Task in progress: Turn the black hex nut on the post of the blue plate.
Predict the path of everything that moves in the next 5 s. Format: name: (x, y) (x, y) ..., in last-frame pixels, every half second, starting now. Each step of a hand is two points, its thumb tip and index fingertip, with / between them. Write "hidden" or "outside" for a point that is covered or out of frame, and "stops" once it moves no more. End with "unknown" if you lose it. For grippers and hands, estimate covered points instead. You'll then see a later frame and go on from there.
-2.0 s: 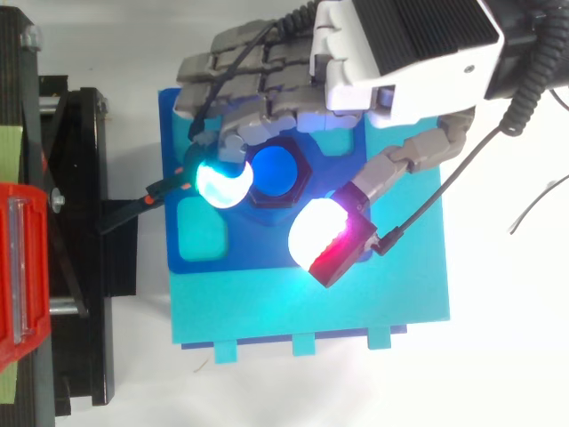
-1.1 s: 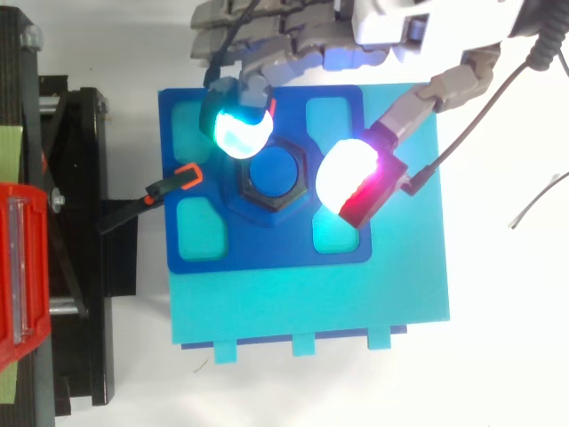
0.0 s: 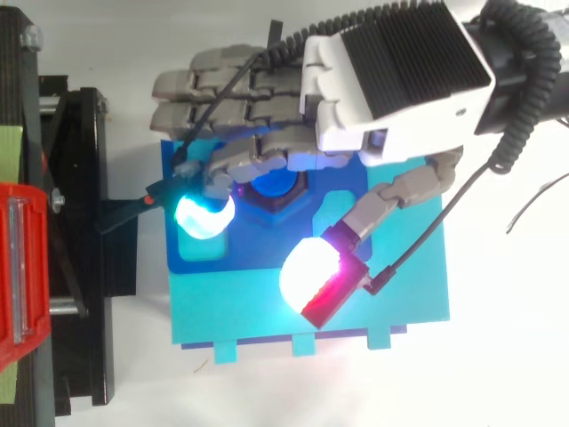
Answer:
robot hand: (304, 282)/(204, 218) (301, 293)/(204, 229) (303, 288)/(213, 225) (307, 273)/(220, 213) (312, 253)/(223, 196) (320, 234)/(226, 180) (329, 214)/(229, 163) (349, 195)/(245, 149) (369, 176)/(260, 135) (351, 206)/(244, 159) (325, 248)/(221, 191)

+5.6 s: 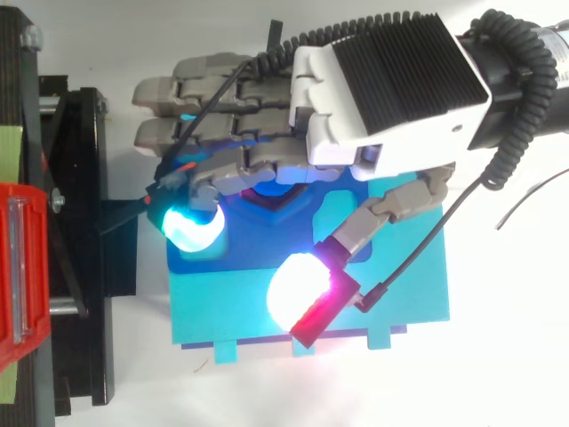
robot hand: (293, 299)/(193, 230) (290, 299)/(194, 234) (282, 303)/(191, 241) (278, 283)/(189, 222) (279, 270)/(192, 210) (281, 260)/(197, 201) (283, 254)/(202, 196) (282, 251)/(200, 191) (277, 243)/(196, 191) (279, 240)/(198, 190) (280, 245)/(200, 194)

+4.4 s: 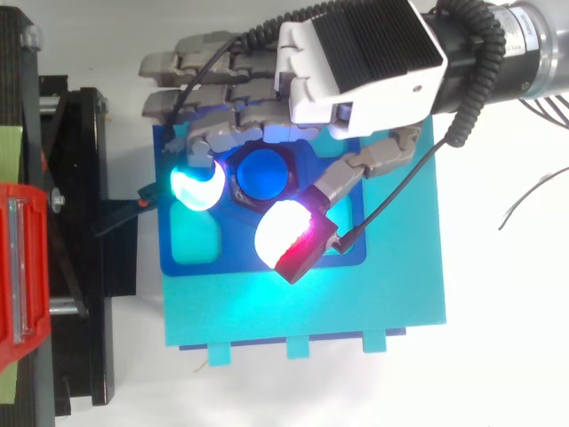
robot hand: (278, 239)/(197, 189) (281, 244)/(201, 194) (277, 245)/(197, 194) (284, 235)/(201, 184) (297, 220)/(211, 172) (308, 201)/(219, 158) (321, 185)/(228, 146) (334, 172)/(238, 137) (318, 191)/(217, 149) (294, 231)/(196, 181) (300, 242)/(208, 196)

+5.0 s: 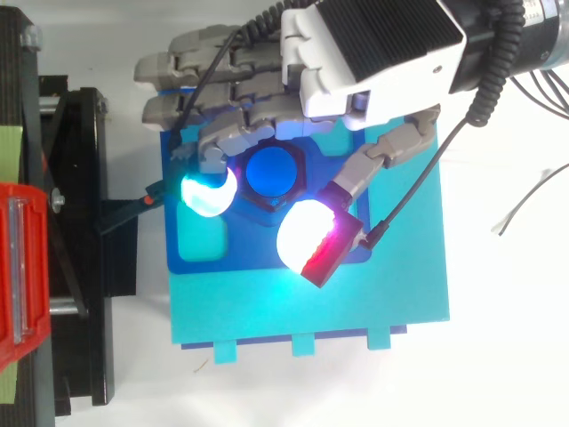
robot hand: (300, 242)/(208, 196) (307, 229)/(214, 184) (316, 208)/(220, 167) (323, 192)/(226, 153) (333, 174)/(235, 137) (343, 160)/(240, 125) (340, 170)/(227, 133) (324, 199)/(207, 156) (309, 222)/(201, 176) (306, 216)/(207, 172) (303, 209)/(210, 164)

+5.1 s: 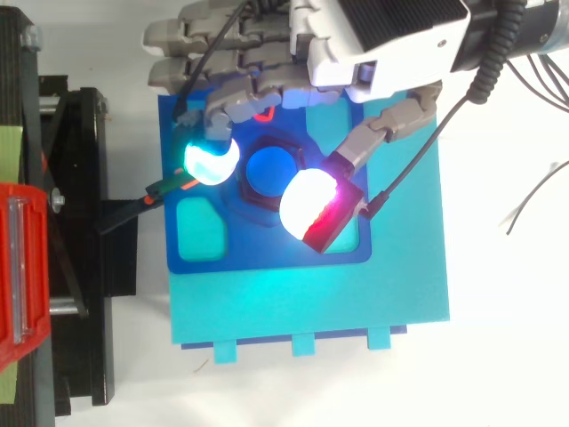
robot hand: (303, 209)/(212, 165) (305, 209)/(213, 165) (307, 202)/(216, 159) (313, 187)/(222, 147) (317, 181)/(227, 141) (316, 189)/(225, 145) (317, 188)/(226, 144) (320, 177)/(233, 136) (321, 174)/(232, 133) (316, 183)/(213, 137) (302, 215)/(203, 165)

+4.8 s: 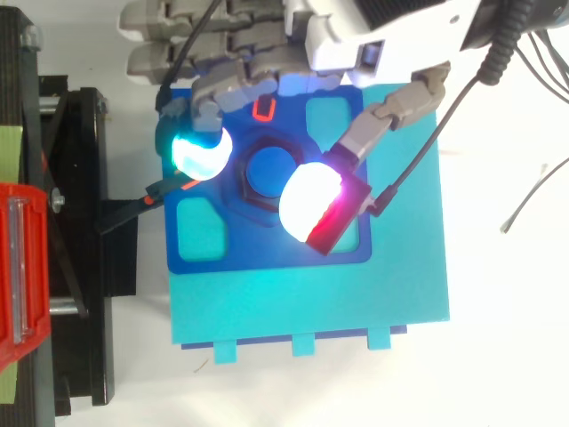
robot hand: (305, 208)/(202, 158) (297, 224)/(205, 174) (299, 215)/(210, 166) (301, 206)/(215, 159) (303, 198)/(217, 152) (307, 192)/(214, 146) (310, 186)/(211, 141) (305, 201)/(209, 154) (299, 220)/(208, 171) (298, 228)/(209, 179) (300, 228)/(212, 181)

